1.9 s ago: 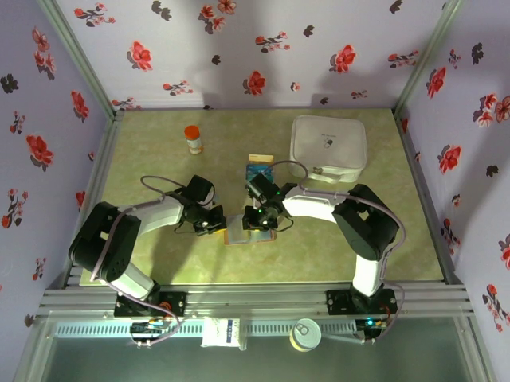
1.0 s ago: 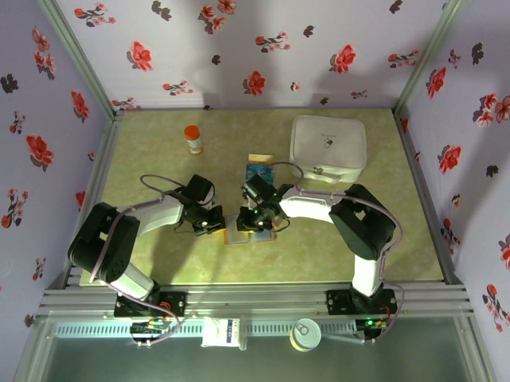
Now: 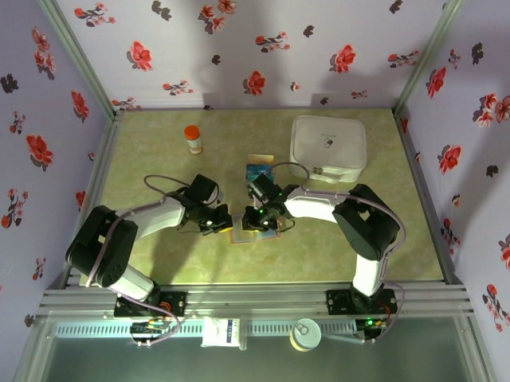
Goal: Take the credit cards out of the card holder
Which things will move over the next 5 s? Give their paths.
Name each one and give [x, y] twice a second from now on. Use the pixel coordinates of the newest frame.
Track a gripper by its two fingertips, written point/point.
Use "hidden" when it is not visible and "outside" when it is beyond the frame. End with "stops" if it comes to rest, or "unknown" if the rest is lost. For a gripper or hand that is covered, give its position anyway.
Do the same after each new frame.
robot's left gripper: [231, 225]/[231, 225] [230, 228]/[230, 228] [229, 228]/[229, 228] [224, 226]/[224, 226] [224, 226]/[224, 226] [224, 226]/[224, 226] [222, 221]/[222, 221] [230, 214]/[236, 212] [234, 222]/[239, 220] [237, 218]/[241, 216] [248, 215]/[256, 211]
robot's right gripper: [245, 229]/[249, 229] [248, 228]/[252, 229] [253, 226]/[256, 227] [240, 226]/[243, 227] [238, 226]/[241, 226] [245, 227]/[248, 227] [246, 227]/[249, 228] [246, 227]/[248, 228] [246, 227]/[248, 228] [246, 215]/[249, 216] [269, 202]/[272, 203]

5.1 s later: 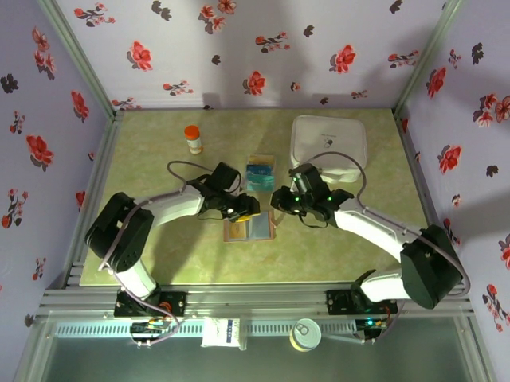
robot's left gripper: [250, 215]/[259, 212] [259, 220]/[270, 216] [258, 220]/[269, 216] [235, 212]/[244, 207] [224, 218]/[224, 218] [227, 221]/[227, 221] [227, 223]/[227, 223] [226, 224]/[226, 224] [226, 224]/[226, 224] [233, 219]/[233, 219] [232, 224]/[232, 224]
robot's right gripper: [272, 201]/[276, 202] [276, 201]/[280, 203] [275, 202]/[279, 203] [258, 209]/[262, 210] [243, 216]/[247, 217] [242, 220]/[246, 221] [240, 221]/[244, 222] [238, 223]/[243, 224] [242, 223]/[247, 224] [244, 220]/[250, 221] [245, 223]/[251, 224]

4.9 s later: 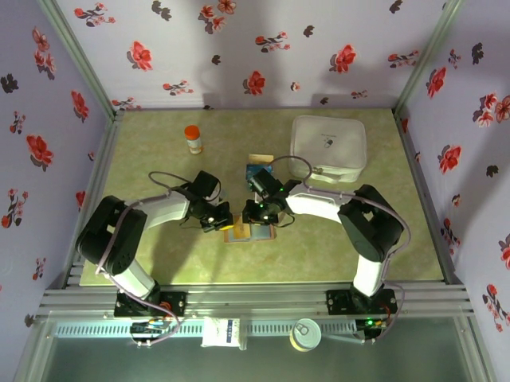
yellow credit card: [241, 226] [241, 226] [241, 226] [246, 225] [254, 212] [262, 190] [263, 167] [262, 157] stops
robot's left gripper: [232, 224]/[232, 224] [232, 224]/[232, 224] [232, 224]/[232, 224] [232, 224]/[232, 224] [232, 222]/[232, 222] [226, 214]/[230, 212] [216, 218]/[222, 215] [214, 221]/[220, 219] [213, 223]/[219, 220] [213, 221]/[218, 219] [202, 219]/[217, 215]
robot's right gripper: [245, 222]/[251, 222] [242, 224]/[247, 224] [244, 224]/[247, 225] [248, 223]/[249, 223] [258, 213]/[258, 213] [263, 187]/[263, 186] [263, 162]/[263, 161] [260, 154]/[260, 154] [260, 155]/[261, 152] [261, 151]/[263, 145] [272, 167]/[288, 150]

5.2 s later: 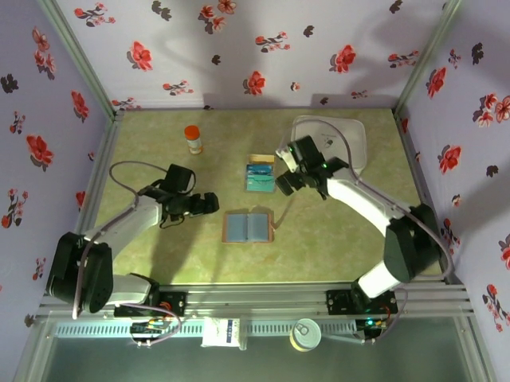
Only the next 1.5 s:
robot's left gripper: [187, 210]/[213, 204] [143, 189]/[173, 184] [134, 184]/[162, 180] [140, 177]/[167, 174]
robot's right gripper: [284, 181]/[306, 163] [326, 196]/[355, 192] [339, 182]/[367, 184] [341, 178]/[368, 181]

